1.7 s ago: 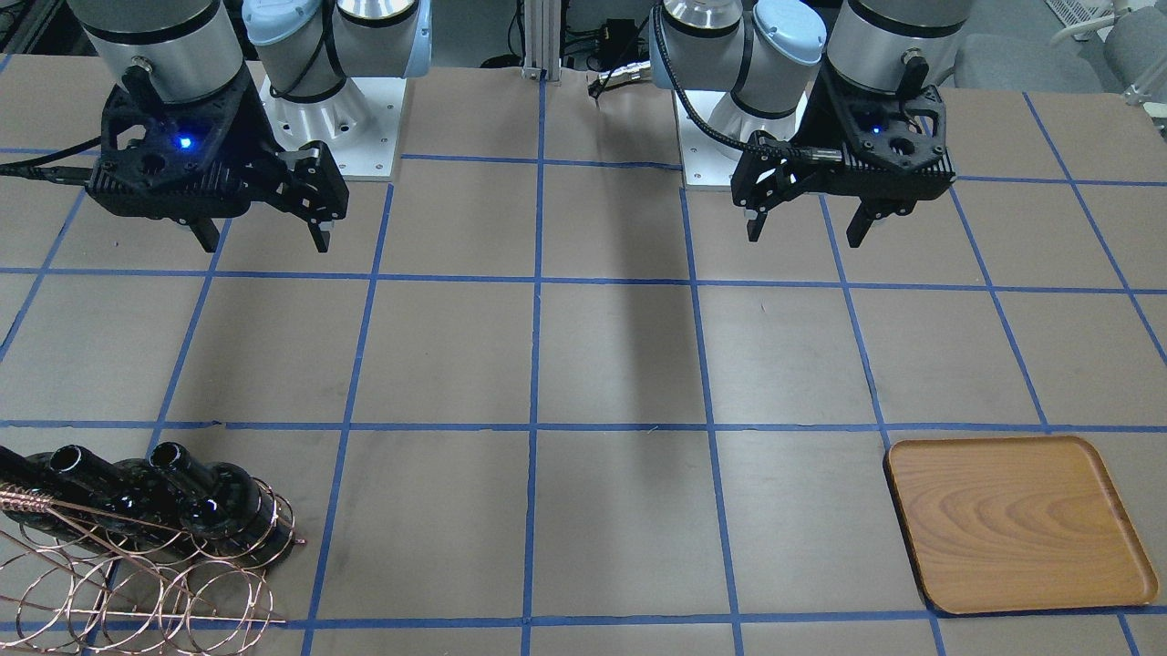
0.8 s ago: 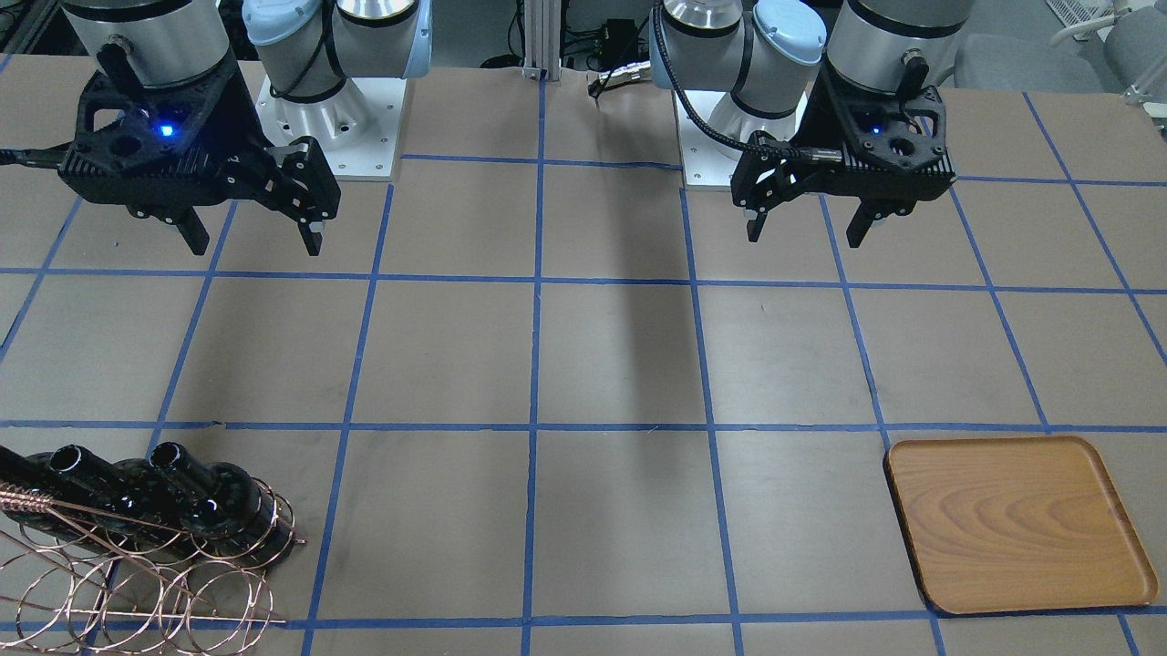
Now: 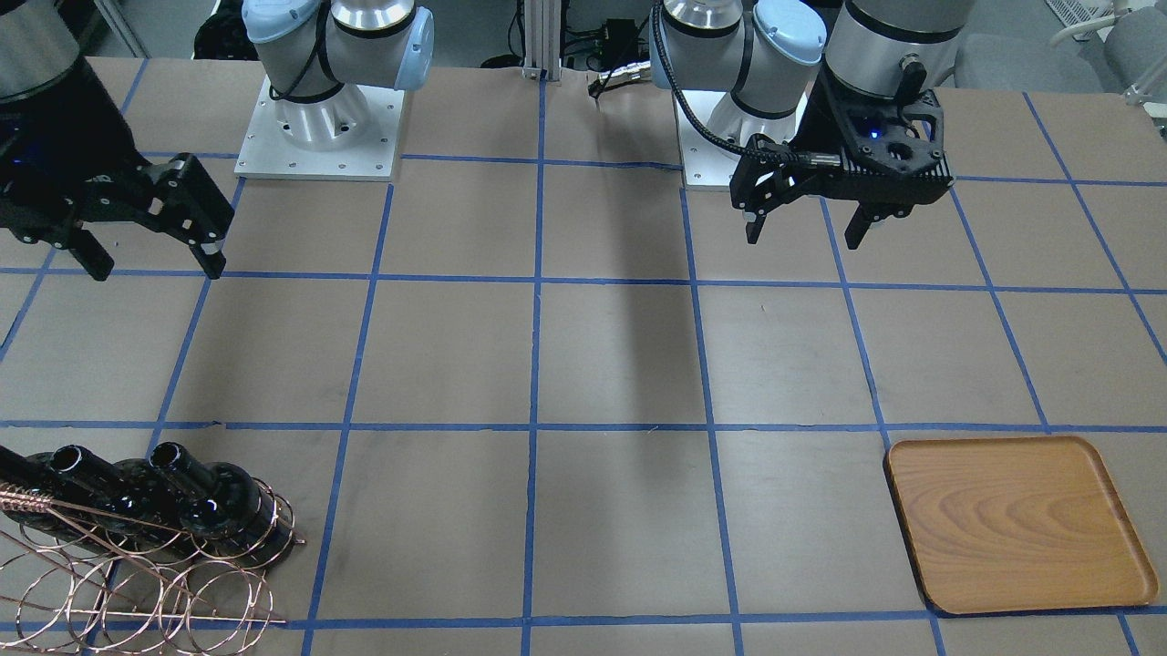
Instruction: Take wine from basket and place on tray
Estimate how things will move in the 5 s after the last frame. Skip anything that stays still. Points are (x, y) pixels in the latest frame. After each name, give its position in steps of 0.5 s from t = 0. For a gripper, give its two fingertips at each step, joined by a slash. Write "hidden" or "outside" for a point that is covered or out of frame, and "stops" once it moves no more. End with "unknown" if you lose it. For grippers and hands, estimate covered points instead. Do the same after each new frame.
dark wine bottle: (142, 497) (142, 497) (142, 497) (142, 497) (142, 497) (142, 497) (140, 455) (136, 392) (132, 330) (259, 331) (402, 341)
robot's right gripper: (222, 279)/(119, 280) (135, 351)/(22, 354) (115, 436)/(14, 439) (124, 465)/(34, 469) (119, 471)/(59, 473) (116, 473)/(75, 474) (111, 461)/(75, 463) (78, 394)/(38, 396) (93, 247)/(50, 249) (227, 234)/(188, 234) (422, 280)/(389, 278)

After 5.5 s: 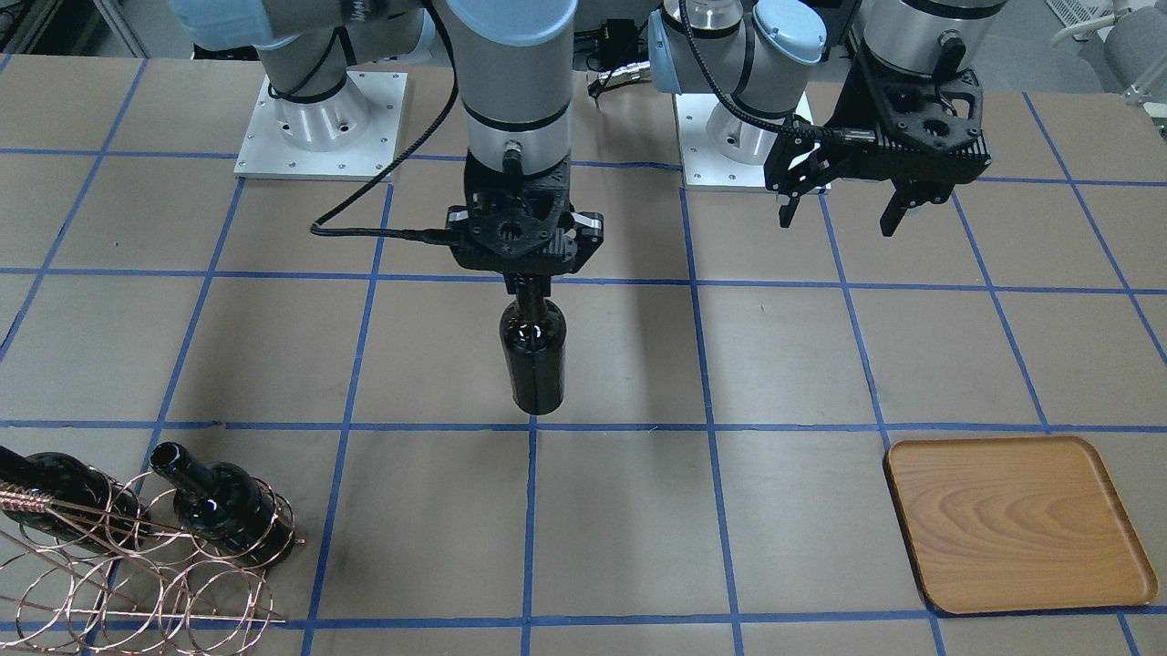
dark wine bottle: (532, 350) (568, 344) (595, 340) (601, 339) stops
robot's left gripper: (879, 231)/(786, 224) (876, 230)/(785, 223) (876, 229)/(785, 222) (876, 228)/(786, 221) (876, 229)/(785, 221) (872, 224)/(782, 218) (840, 217)/(754, 221) (695, 213)/(612, 214) (651, 266)/(572, 268) (659, 298)/(584, 302) (646, 298)/(580, 302)
robot's right gripper: (544, 291)/(514, 290) (601, 293)/(573, 291) (611, 289)/(584, 287) (619, 284)/(592, 283) (626, 286)/(586, 284) (621, 274)/(539, 269) (432, 292)/(333, 288) (277, 307)/(170, 295) (290, 281)/(186, 275) (328, 274)/(230, 275) (331, 277)/(233, 278)

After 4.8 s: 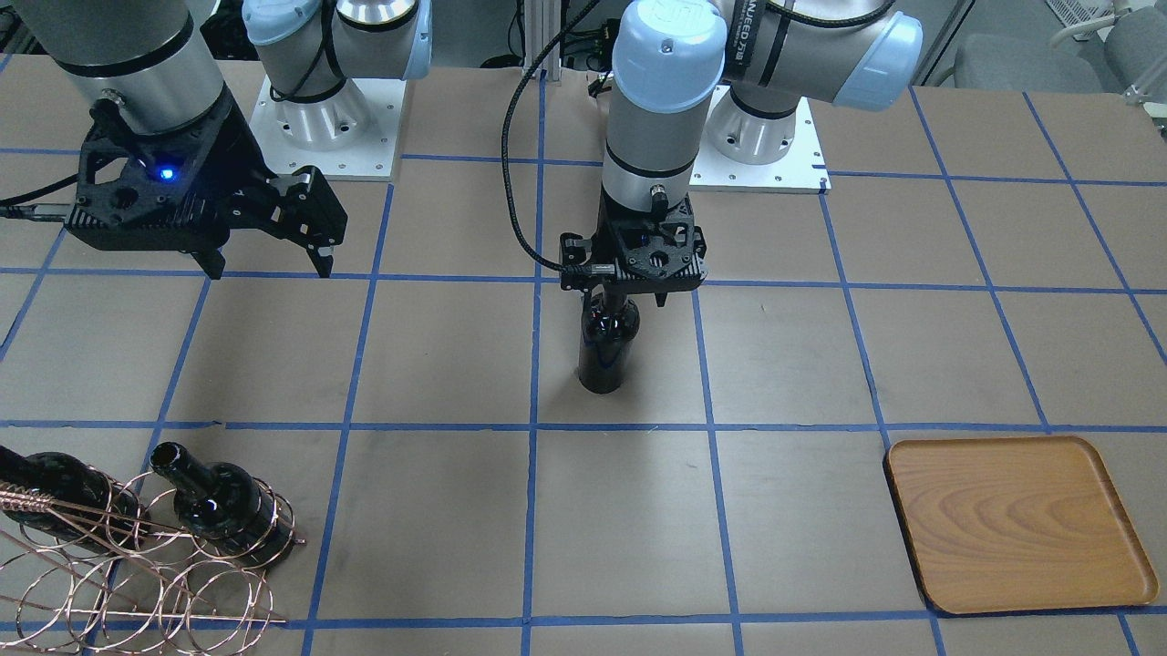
dark wine bottle: (609, 337) (609, 337) (606, 337) (608, 337) (658, 337) (804, 362) (931, 405) (983, 444) (1006, 468) (1009, 474) (1012, 481)
robot's left gripper: (657, 300)/(587, 305) (632, 296)/(574, 298) (629, 296)/(582, 298) (622, 297)/(596, 298) (677, 293)/(649, 296) (846, 316)/(816, 317) (1000, 363)/(970, 364) (1065, 401)/(1037, 402) (1082, 442)/(1054, 443) stops

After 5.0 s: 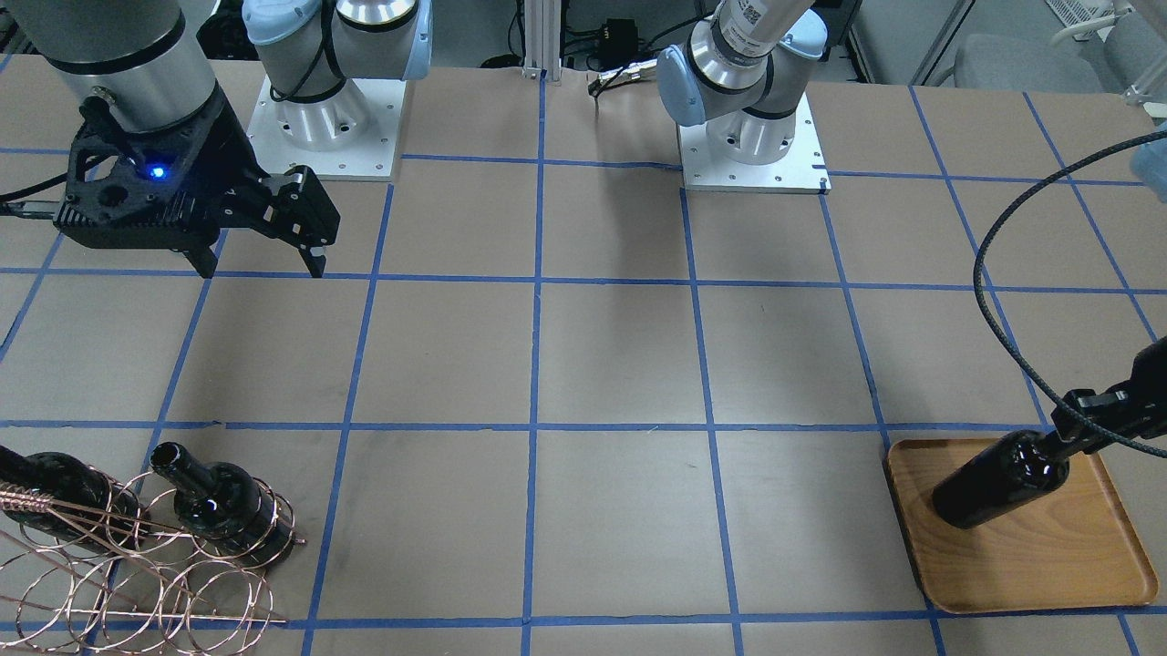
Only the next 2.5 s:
robot's left gripper: (1082, 445)/(1055, 445) (1095, 442)/(1050, 443) (1123, 422)/(1053, 423) (1034, 346)/(951, 341) (872, 291)/(783, 278) (851, 249)/(757, 237)

